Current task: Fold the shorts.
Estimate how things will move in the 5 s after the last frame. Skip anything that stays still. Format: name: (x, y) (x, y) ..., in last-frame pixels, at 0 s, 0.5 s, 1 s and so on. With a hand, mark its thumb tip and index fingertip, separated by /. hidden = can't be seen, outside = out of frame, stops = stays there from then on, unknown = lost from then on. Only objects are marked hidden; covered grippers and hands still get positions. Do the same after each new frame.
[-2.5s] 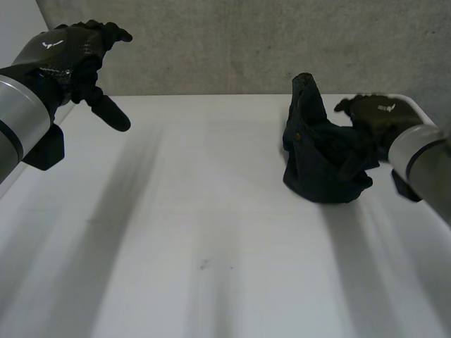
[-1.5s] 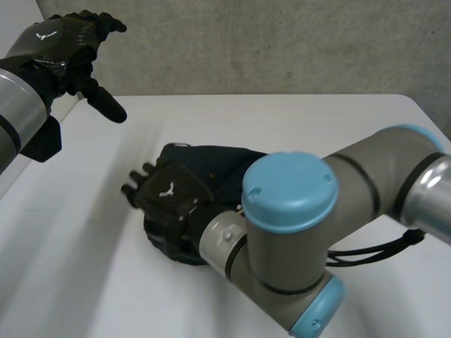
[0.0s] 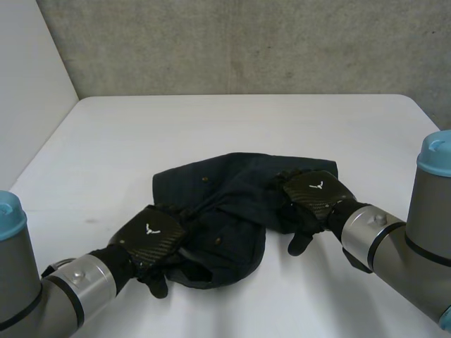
dark green shorts: (236, 213) (225, 199) (88, 134) (208, 215) (208, 215) (207, 214) (208, 208) (203, 195) (195, 180) (229, 224) (243, 25)
left black-gloved robot hand: (161, 293)/(190, 215) (134, 215)/(146, 180) (151, 88)/(162, 48) (236, 179)/(254, 145) (142, 261)/(159, 226) (131, 281)/(149, 240) (130, 254)/(144, 219) (128, 206)/(140, 180) (121, 163)/(133, 146) (135, 208)/(149, 186) outside
right black-gloved robot hand: (294, 251)/(271, 184) (294, 249)/(271, 183) (296, 246)/(271, 183) (323, 237)/(301, 177) (312, 265)/(282, 211) (310, 248)/(287, 207) (309, 249)/(286, 209) (312, 216)/(292, 182) (319, 151)/(306, 134) (331, 208)/(312, 187) outside

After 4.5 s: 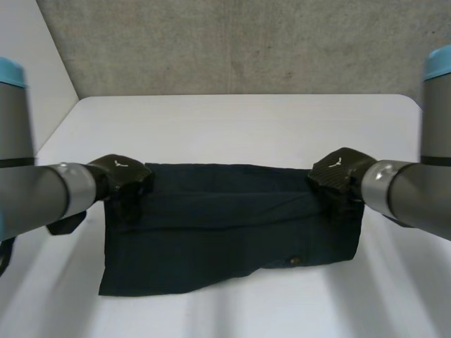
dark green shorts: (229, 224) (243, 25) (231, 126) (220, 227) (215, 236) (214, 236) (209, 234) (210, 231) (210, 230) (222, 262) (231, 213)
left black-gloved robot hand: (135, 208)/(149, 186) outside outside (128, 294)/(147, 263) (146, 182)/(169, 141) (134, 198)/(148, 180) (118, 195)/(132, 153) (128, 318)/(146, 254) (125, 320)/(141, 280) (107, 320)/(121, 292) (156, 166)/(170, 144)
right black-gloved robot hand: (331, 208)/(312, 187) outside outside (328, 286)/(299, 254) (326, 289)/(296, 258) (324, 288)/(293, 256) (321, 281)/(292, 246) (304, 245)/(289, 215) (306, 238)/(292, 210) (345, 324)/(321, 296) (342, 199)/(326, 177)

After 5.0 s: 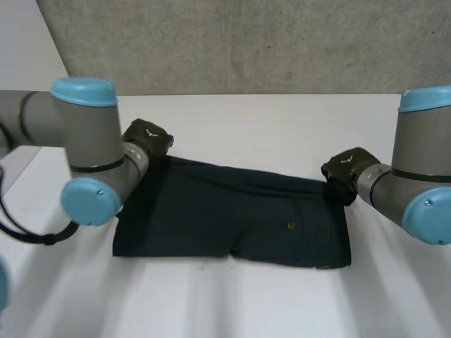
dark green shorts: (231, 213) (230, 213) (230, 212) (231, 210) (231, 209) (231, 209) (225, 213) (217, 218) (209, 223) stops
left black-gloved robot hand: (156, 166)/(170, 144) (171, 173)/(188, 134) (169, 177)/(188, 130) (166, 164)/(183, 111) (165, 207)/(182, 141) (156, 214)/(181, 151) (145, 201)/(168, 137) (135, 187)/(151, 118) (125, 173)/(135, 99) (159, 213)/(169, 150) (180, 237)/(190, 181)
right black-gloved robot hand: (342, 199)/(326, 177) (324, 191)/(309, 147) (314, 190)/(303, 146) (333, 186)/(323, 140) (336, 228)/(326, 194) (333, 240)/(322, 206) (292, 234)/(273, 191) (240, 226)/(213, 173) (189, 218)/(153, 155) (226, 221)/(207, 166) (248, 223)/(240, 173)

